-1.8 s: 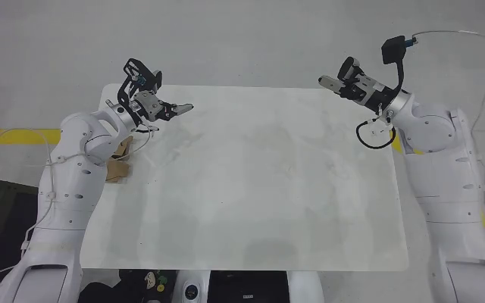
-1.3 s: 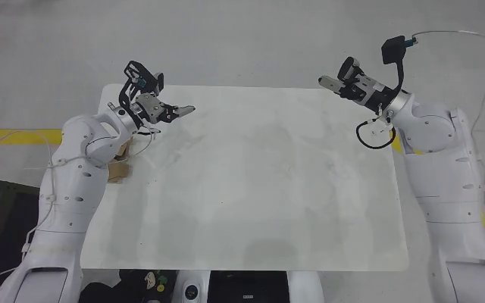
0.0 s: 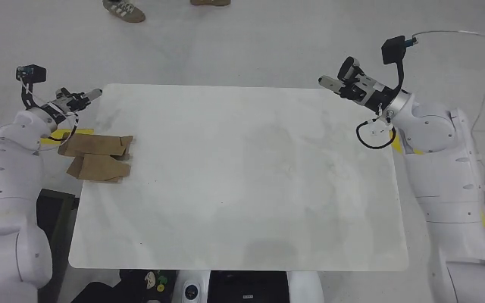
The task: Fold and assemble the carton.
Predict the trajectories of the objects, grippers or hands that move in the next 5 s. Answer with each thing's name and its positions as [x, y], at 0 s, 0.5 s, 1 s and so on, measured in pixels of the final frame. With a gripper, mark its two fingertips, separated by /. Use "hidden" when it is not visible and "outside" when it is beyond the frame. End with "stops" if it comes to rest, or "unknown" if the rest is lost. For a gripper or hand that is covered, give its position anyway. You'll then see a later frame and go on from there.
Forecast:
brown cardboard carton: [99, 157] [99, 157] [99, 157] [99, 157] [99, 157] [99, 157] [99, 157] [99, 157] [102, 141] [116, 119] [147, 114]
robot's left gripper: [69, 95]/[101, 91] [60, 95]/[92, 89] [60, 95]/[92, 89] [60, 95]/[92, 89] [52, 105]/[80, 93] [49, 126]/[74, 110] [50, 143]/[71, 123] [61, 147]/[76, 133] [68, 128]/[68, 128] [74, 86]/[74, 86] [117, 76]/[117, 75]

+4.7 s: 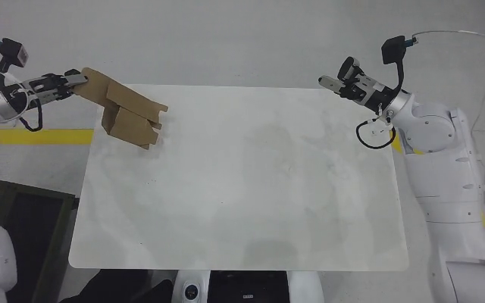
brown cardboard carton: [124, 109] [161, 117] [185, 135] [195, 141] [195, 141] [195, 141] [199, 146] [217, 156] [233, 158] [239, 154] [239, 154]
robot's left gripper: [88, 78]/[88, 78] [137, 80]/[137, 80] [173, 97]/[173, 97] [177, 100]/[177, 100] [177, 100]/[177, 100] [177, 100]/[177, 100] [185, 105]/[185, 105] [212, 114]/[212, 114] [230, 114]/[230, 114] stops
robot's right gripper: [320, 81]/[338, 64] [320, 81]/[338, 64] [320, 81]/[338, 64] [320, 81]/[338, 64] [320, 81]/[338, 64] [320, 81]/[338, 64] [309, 93]/[328, 74] [280, 123]/[289, 97] [256, 152]/[256, 121] [248, 167]/[244, 140] [241, 157]/[241, 155]

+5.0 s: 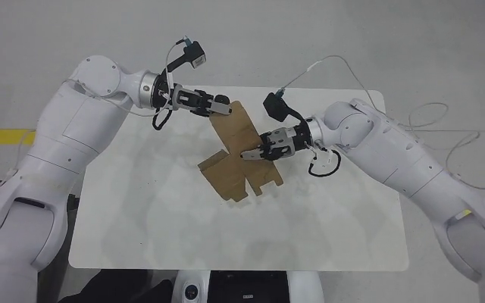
brown cardboard carton: [239, 154] [242, 137] [251, 108] [251, 95] [254, 92] [249, 97] [240, 134] [242, 159] [243, 164] [244, 168] [244, 170]
robot's left gripper: [232, 112]/[232, 112] [218, 94]/[214, 88] [212, 110]/[206, 107] [221, 119]/[216, 114] [232, 116]/[232, 113] [224, 114]/[224, 114] [214, 142]/[214, 142] [215, 164]/[215, 164] [214, 168]/[214, 168] [215, 171]/[216, 171] [215, 173]/[215, 173]
robot's right gripper: [241, 157]/[241, 155] [247, 139]/[247, 139] [257, 101]/[257, 101] [255, 92]/[255, 93] [259, 90]/[259, 90] [274, 85]/[271, 86] [296, 106]/[294, 107] [290, 122]/[288, 120] [284, 131]/[281, 129] [280, 135]/[274, 139] [275, 140]/[268, 146]

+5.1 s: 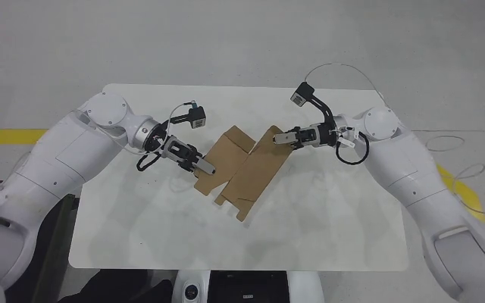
brown cardboard carton: [244, 170] [241, 166] [241, 165] [241, 154] [242, 132] [244, 122] [246, 119] [244, 124] stops
robot's left gripper: [215, 172]/[215, 172] [213, 169]/[213, 169] [213, 170]/[213, 170] [207, 160]/[208, 151] [211, 145]/[203, 124] [214, 130]/[204, 107] [209, 131]/[194, 106] [209, 121]/[195, 94] [212, 120]/[204, 95] [213, 119]/[213, 103] [217, 119]/[218, 113]
robot's right gripper: [276, 140]/[269, 145] [272, 150]/[268, 153] [264, 150]/[264, 151] [268, 139]/[268, 139] [269, 123]/[269, 123] [269, 119]/[269, 119] [270, 118]/[270, 118] [267, 121]/[266, 121] stops

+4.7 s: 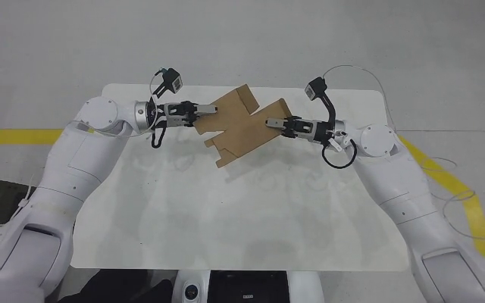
brown cardboard carton: [241, 126] [245, 123] [242, 124] [242, 119] [232, 134] [225, 148] [229, 152] [231, 153] [233, 153] stops
robot's left gripper: [216, 117]/[217, 108] [216, 121]/[217, 116] [219, 121]/[219, 120] [216, 117]/[216, 117] [211, 131]/[211, 131] [215, 145]/[215, 145] [216, 149]/[216, 149] stops
robot's right gripper: [266, 122]/[266, 122] [269, 120]/[269, 120] [267, 121]/[267, 121] [273, 116]/[274, 119] [294, 123]/[291, 120] [253, 147]/[252, 143] [245, 146]/[246, 143] [239, 146]/[239, 144] [241, 143]/[240, 143] [236, 146]/[235, 145] [233, 146]/[233, 146]

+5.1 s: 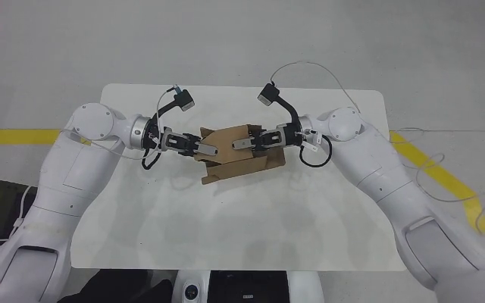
brown cardboard carton: [236, 153] [237, 151] [238, 149] [239, 148] [239, 146] [239, 147] [237, 158] [231, 164] [236, 151] [239, 135] [240, 124]
robot's left gripper: [218, 152]/[218, 152] [213, 150]/[214, 149] [211, 151]/[202, 146] [218, 151]/[208, 146] [220, 144]/[217, 143] [213, 138]/[208, 138] [208, 133]/[206, 130] [213, 140]/[210, 137] [204, 127]/[201, 124] [212, 141]/[211, 143] [218, 152]/[215, 154]
robot's right gripper: [233, 146]/[233, 146] [234, 144]/[234, 144] [237, 139]/[237, 139] [229, 143]/[229, 143] [224, 147]/[224, 147] [232, 140]/[232, 140] [229, 155]/[229, 155] [221, 161]/[221, 161] [229, 143]/[229, 143] [232, 125]/[232, 125] [235, 116]/[235, 116]

